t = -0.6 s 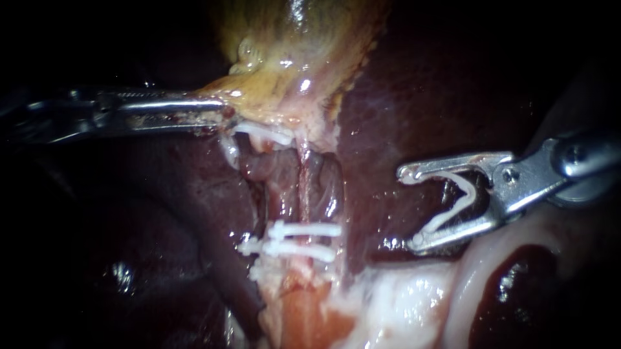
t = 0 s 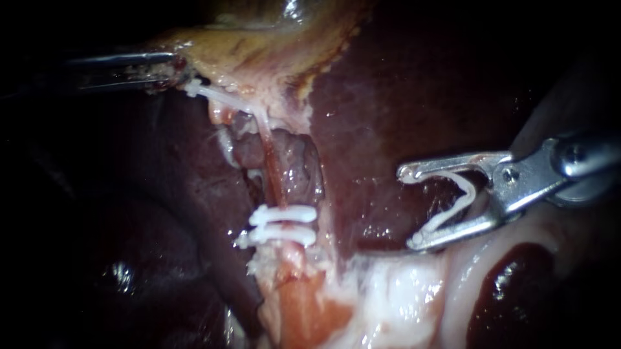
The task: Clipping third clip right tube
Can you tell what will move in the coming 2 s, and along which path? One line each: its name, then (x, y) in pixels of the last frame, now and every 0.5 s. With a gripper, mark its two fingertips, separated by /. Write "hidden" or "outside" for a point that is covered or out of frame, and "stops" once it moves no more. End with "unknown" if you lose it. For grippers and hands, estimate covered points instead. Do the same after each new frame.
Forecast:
white surgical clip: (448, 202) (370, 170) (269, 160) (263, 161) (260, 162)
right gripper: (399, 174)/(408, 246) (329, 148)/(322, 206) (238, 142)/(221, 190) (223, 146)/(212, 190) (214, 147)/(206, 190)

